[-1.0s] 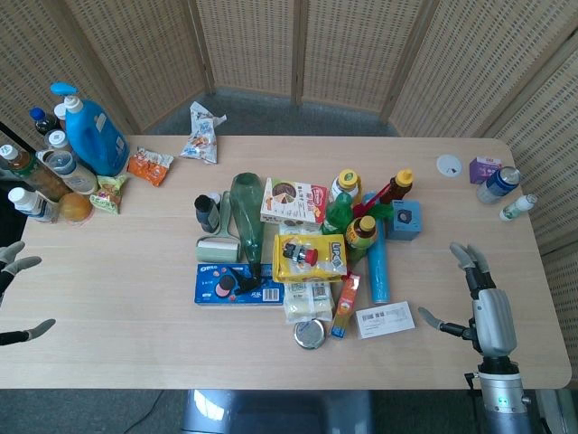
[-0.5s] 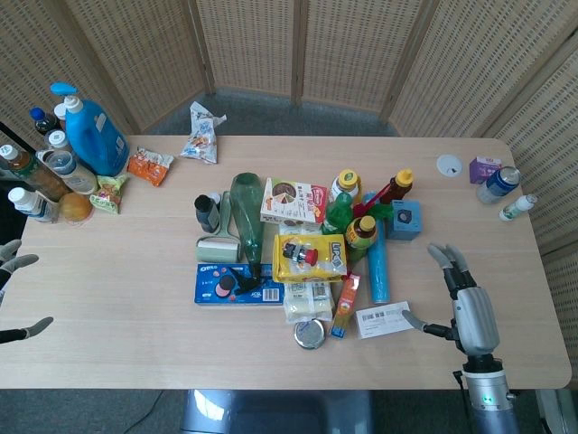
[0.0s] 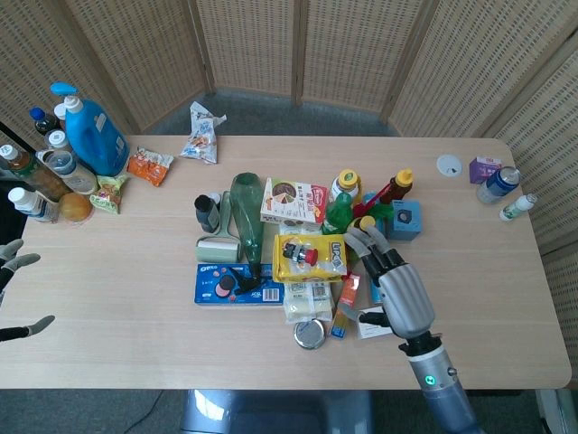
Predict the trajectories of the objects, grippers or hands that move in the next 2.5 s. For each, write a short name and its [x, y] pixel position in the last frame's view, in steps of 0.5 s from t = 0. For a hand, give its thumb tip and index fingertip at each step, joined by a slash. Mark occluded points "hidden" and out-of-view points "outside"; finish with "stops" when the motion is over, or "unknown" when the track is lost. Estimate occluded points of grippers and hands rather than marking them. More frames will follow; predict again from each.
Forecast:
right robot hand: [339, 305]/[345, 236] [316, 294]/[307, 228] [305, 284]/[290, 225] [300, 280]/[286, 231] [300, 272]/[293, 240] [301, 270]/[298, 241]

